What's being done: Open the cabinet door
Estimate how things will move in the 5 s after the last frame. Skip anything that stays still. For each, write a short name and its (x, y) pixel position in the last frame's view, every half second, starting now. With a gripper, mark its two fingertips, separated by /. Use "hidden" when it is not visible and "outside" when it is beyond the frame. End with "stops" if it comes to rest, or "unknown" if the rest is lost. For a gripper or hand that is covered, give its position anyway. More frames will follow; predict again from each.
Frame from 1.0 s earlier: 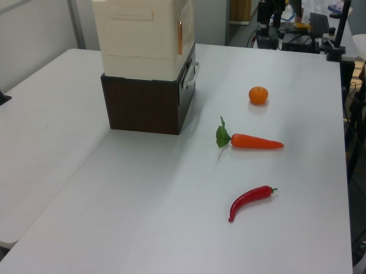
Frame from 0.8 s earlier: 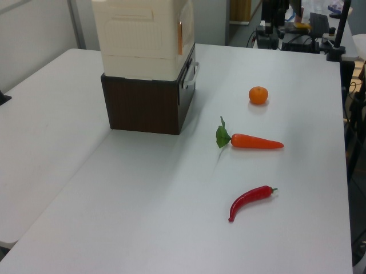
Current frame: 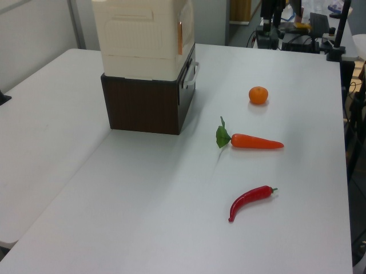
cream cabinet door: (185, 26) (185, 26) (185, 26) (185, 26) (185, 26) (185, 26) (189, 26) (200, 26) (215, 23) (223, 19) (227, 17)
gripper: (276, 25)/(266, 31) (250, 32)/(241, 39) (219, 39)/(211, 46) (192, 39)/(187, 44) (182, 41)/(178, 45) (181, 41)/(180, 42) (188, 42)/(186, 43) (210, 40)/(209, 42) (253, 35)/(249, 40) (281, 20)/(274, 27) (288, 16)/(279, 24)

